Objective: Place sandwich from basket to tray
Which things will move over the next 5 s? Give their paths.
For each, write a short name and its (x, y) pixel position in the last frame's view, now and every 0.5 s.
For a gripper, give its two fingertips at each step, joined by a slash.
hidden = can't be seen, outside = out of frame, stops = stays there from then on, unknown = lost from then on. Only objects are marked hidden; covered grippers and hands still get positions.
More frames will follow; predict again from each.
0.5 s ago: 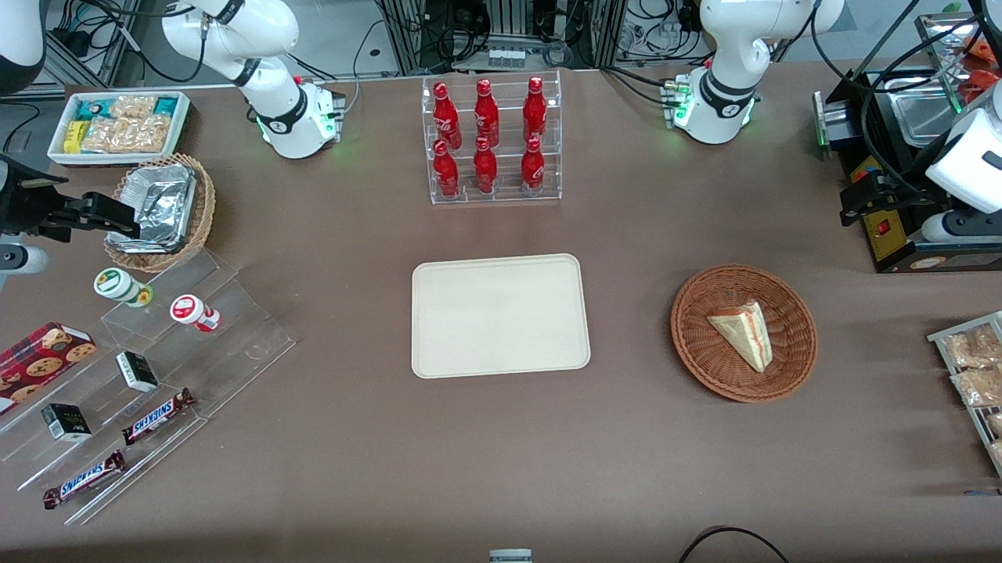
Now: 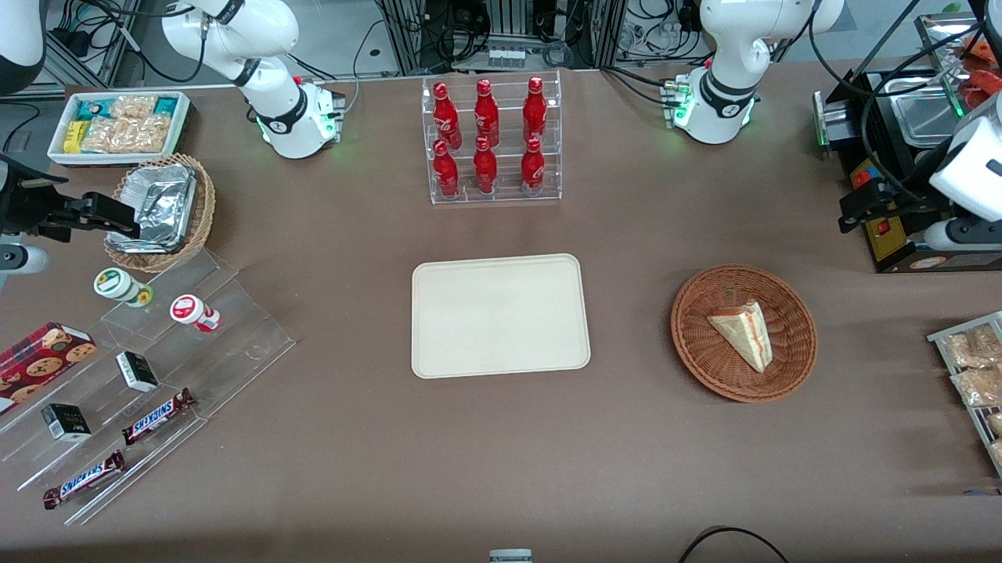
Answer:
triangular sandwich: (745, 333) (745, 333) (745, 333) (745, 333) (745, 333) (747, 336) (742, 337) (691, 333) (589, 332) (521, 316) (506, 308)
gripper: (843, 228)/(909, 226) (803, 295)/(857, 285) (768, 324)/(806, 301) (742, 323)/(774, 298) (732, 325)/(763, 301) (738, 327)/(756, 314) (746, 324)/(753, 320) (692, 316)/(699, 313) (582, 307)/(589, 306) (517, 294)/(524, 294) (501, 289)/(507, 289)

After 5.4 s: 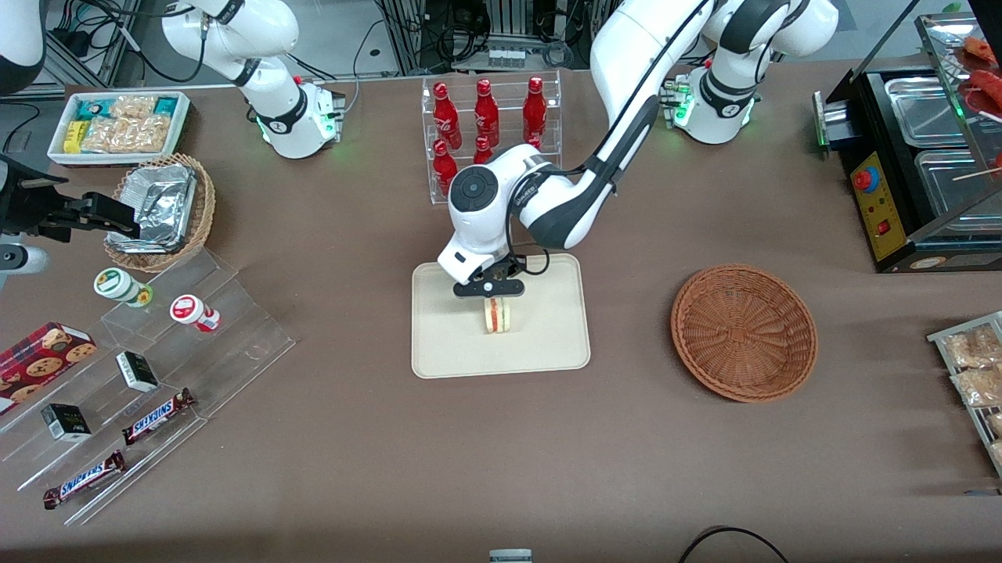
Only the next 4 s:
gripper: (493, 281)/(499, 281) (488, 280)/(502, 279) (468, 283)/(511, 281) (517, 290)/(566, 279) (629, 285)/(684, 270) (755, 262)/(816, 253) (815, 256)/(875, 246) (817, 244)/(878, 238) (818, 228)/(880, 224)

